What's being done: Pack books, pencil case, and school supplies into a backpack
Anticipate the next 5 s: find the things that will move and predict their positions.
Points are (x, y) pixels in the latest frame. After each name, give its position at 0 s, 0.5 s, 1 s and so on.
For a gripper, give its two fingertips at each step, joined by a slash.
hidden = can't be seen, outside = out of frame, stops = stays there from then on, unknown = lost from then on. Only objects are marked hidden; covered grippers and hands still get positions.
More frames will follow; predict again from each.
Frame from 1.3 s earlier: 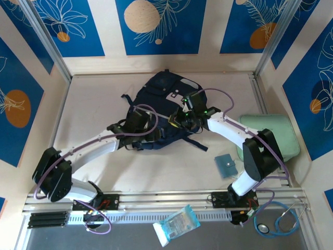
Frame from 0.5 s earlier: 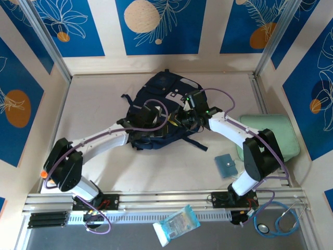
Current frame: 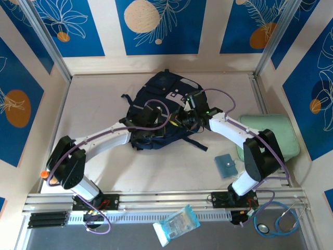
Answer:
small teal wallet: (226, 166) (226, 166) (226, 166) (226, 166) (226, 166) (226, 166) (226, 166) (226, 166) (214, 153) stops
left gripper: (164, 134)/(165, 131) (164, 135)/(165, 132) (164, 137)/(165, 134) (163, 139)/(164, 136) (155, 139)/(156, 136) (148, 132)/(149, 129) (146, 132)/(147, 129) (145, 132)/(145, 129) (145, 132)/(146, 129) (145, 132)/(146, 129) (146, 131)/(150, 125)
right gripper: (169, 121)/(171, 118) (176, 124)/(174, 119) (182, 127)/(178, 120) (188, 131)/(182, 122) (181, 123)/(180, 121) (191, 123)/(184, 115) (206, 142)/(197, 133) (221, 161)/(210, 151) (213, 151)/(200, 141) (215, 154)/(201, 153) (214, 150)/(205, 149)

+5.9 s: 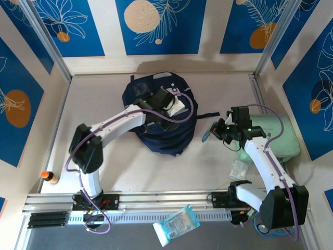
small teal wallet: (209, 131) (209, 126) (197, 120) (184, 113) (173, 110) (168, 110) hidden hidden hidden hidden hidden
left gripper: (170, 130)/(180, 120) (170, 129)/(177, 124) (168, 123)/(172, 120) (168, 116)/(171, 114) (168, 111)/(171, 109) (168, 110)/(174, 107) (164, 117)/(174, 112) (153, 125)/(160, 118) (148, 124)/(152, 115) (150, 123)/(154, 115) (152, 120)/(155, 114)
right gripper: (211, 132)/(213, 128) (210, 127)/(212, 124) (200, 121)/(201, 117) (188, 113)/(190, 110) (177, 109)/(179, 106) (184, 115)/(183, 109) (203, 128)/(195, 118) (201, 133)/(190, 124) (193, 133)/(183, 126) (186, 132)/(177, 126) (175, 133)/(169, 127)

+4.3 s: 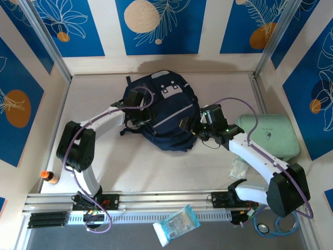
navy blue backpack: (163, 110) (165, 110) (166, 109) (168, 108) (168, 108) (168, 108) (161, 108) (154, 108) stops
left gripper: (149, 124)/(154, 115) (151, 121)/(155, 114) (153, 118)/(155, 114) (155, 116)/(156, 113) (155, 116)/(156, 113) (157, 116)/(158, 114) (145, 117)/(146, 115) (132, 118)/(134, 116) (130, 118)/(131, 116) stops
right gripper: (190, 132)/(181, 126) (180, 133)/(172, 126) (169, 134)/(164, 127) (159, 134)/(155, 128) (159, 134)/(157, 131) (184, 132)/(182, 129) (164, 132)/(162, 128) (144, 133)/(142, 128) (146, 134)/(144, 130) (163, 133)/(161, 130) (173, 122)/(170, 118)

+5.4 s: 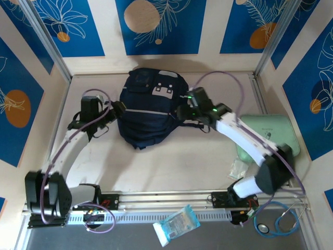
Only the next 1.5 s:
left gripper: (120, 114)/(124, 105) (108, 118)/(121, 113) (97, 122)/(119, 120) (89, 124)/(118, 124)
right gripper: (180, 119)/(177, 110) (192, 116)/(199, 111) (204, 114)/(221, 111) (211, 113)/(234, 111)

